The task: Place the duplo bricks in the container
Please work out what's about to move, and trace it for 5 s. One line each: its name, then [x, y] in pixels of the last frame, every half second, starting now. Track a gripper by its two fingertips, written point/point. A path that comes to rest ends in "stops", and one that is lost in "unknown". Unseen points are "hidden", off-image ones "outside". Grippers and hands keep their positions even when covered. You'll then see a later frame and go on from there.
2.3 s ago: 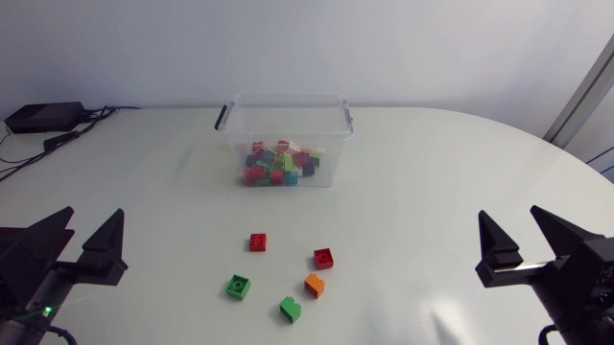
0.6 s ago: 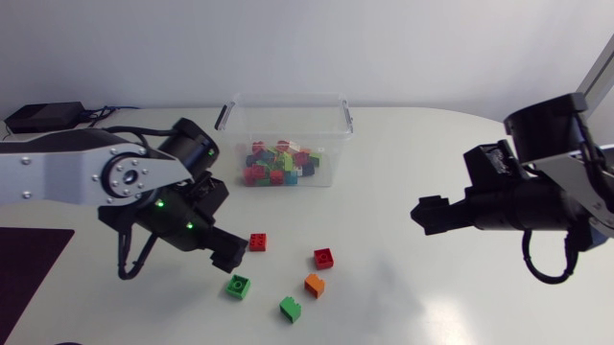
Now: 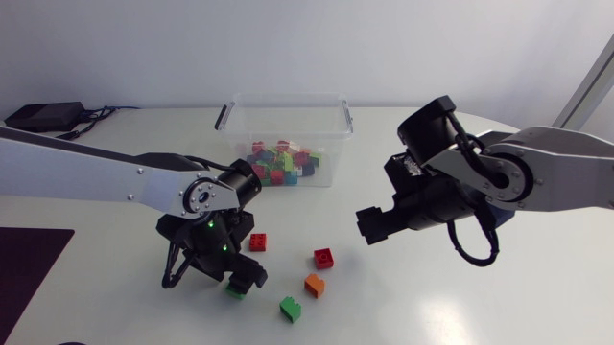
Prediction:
green square duplo brick: [238, 287] [239, 287] [232, 214] [239, 168] [246, 123] [261, 124] [278, 151] stops
red duplo brick: [323, 259] [323, 259] [323, 259] [326, 248] [328, 237] [333, 206] [337, 157] [326, 100] [312, 80] [308, 107] [316, 164]
robot's left gripper: [220, 283]/[246, 297] [233, 289]/[245, 296] [227, 217]/[240, 220] [227, 141]/[241, 141] [235, 112]/[248, 112] [252, 101]/[264, 101] [242, 101]/[274, 102] [215, 132]/[252, 143] [212, 171]/[247, 188] [211, 184]/[244, 206] [225, 221]/[249, 254]
robot's right gripper: [361, 235]/[400, 222] [340, 254]/[377, 238] [309, 258]/[345, 244] [316, 266]/[341, 256] [318, 260]/[330, 255] [325, 210]/[338, 206] [328, 167]/[341, 164] [315, 104]/[329, 103] [301, 81]/[315, 80] [294, 71]/[308, 69] [303, 102]/[342, 95]

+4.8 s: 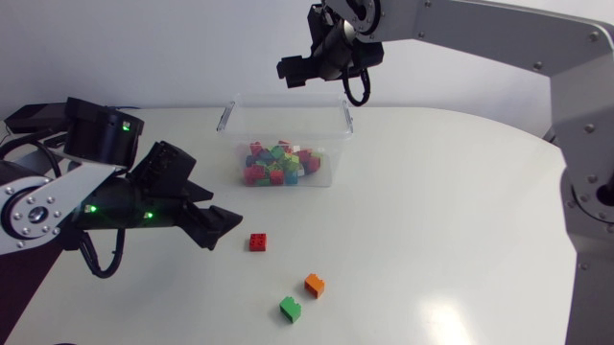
red duplo brick: [313, 164] [321, 164] [325, 164] [325, 164] [325, 164] [325, 164] [325, 164] [325, 164] hidden hidden [325, 164]
red duplo brick: [257, 242] [257, 242] [257, 242] [256, 244] [254, 249] [249, 214] [243, 178] [247, 134] [260, 97] [269, 122] [276, 165]
orange duplo brick: [315, 285] [315, 285] [315, 285] [315, 285] hidden hidden hidden [318, 285] hidden [333, 158] [332, 120]
robot's left gripper: [213, 200]/[243, 225] [244, 238]/[255, 273] [249, 226]/[249, 258] [259, 233]/[257, 260] [253, 248]/[252, 260] [236, 209]/[237, 221] [231, 194]/[233, 207] [241, 122]/[248, 132] [258, 102]/[267, 108] [253, 94]/[278, 107] [257, 180]/[266, 221]
robot's right gripper: [292, 87]/[326, 82] [317, 168]/[352, 147] [324, 242]/[351, 208] [327, 273]/[350, 235] [315, 297]/[338, 264] [309, 292]/[329, 263] [311, 294]/[322, 277] [319, 274]/[325, 265] [328, 224]/[336, 216] [327, 157]/[336, 152] [327, 120]/[337, 116]

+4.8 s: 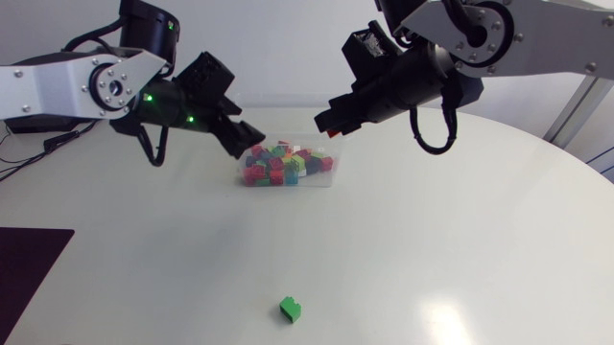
orange duplo brick: [333, 127] [331, 109] [328, 94] [327, 89] [324, 94] [322, 169] [317, 176] stops
green duplo brick: [290, 309] [290, 309] [290, 309] [291, 313] [289, 328] [281, 328] [273, 292] [279, 181] [284, 169] [289, 158] [291, 156]
robot's left gripper: [243, 118]/[266, 147] [275, 243]/[267, 292] [290, 284]/[273, 332] [292, 307]/[276, 342] [293, 325]/[284, 343] [281, 327]/[274, 343] [267, 302]/[262, 317] [281, 163]/[284, 174] [280, 99]/[287, 106] [275, 79]/[286, 86] [241, 73]/[271, 91]
robot's right gripper: [328, 130]/[337, 126] [327, 110]/[337, 107] [324, 95]/[334, 93] [323, 90]/[333, 89] [321, 95]/[330, 94] [306, 102]/[338, 98] [351, 102]/[390, 98] [371, 186]/[408, 174] [373, 215]/[409, 199] [378, 226]/[414, 209] [394, 223]/[433, 204]

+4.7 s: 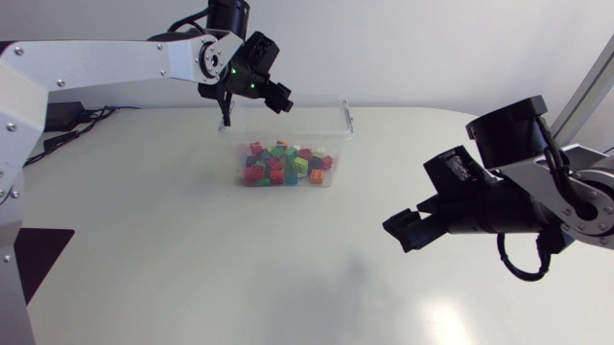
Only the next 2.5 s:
robot's left gripper: [269, 88]/[288, 102] [198, 58]/[235, 76] [116, 89]/[164, 109] [78, 124]/[135, 143] [59, 153]/[121, 171] [65, 191]/[124, 199]
robot's right gripper: [381, 232]/[417, 213] [408, 211]/[451, 192] [454, 202]/[505, 185] [488, 208]/[547, 192] [486, 219]/[546, 202] [481, 216]/[539, 209]

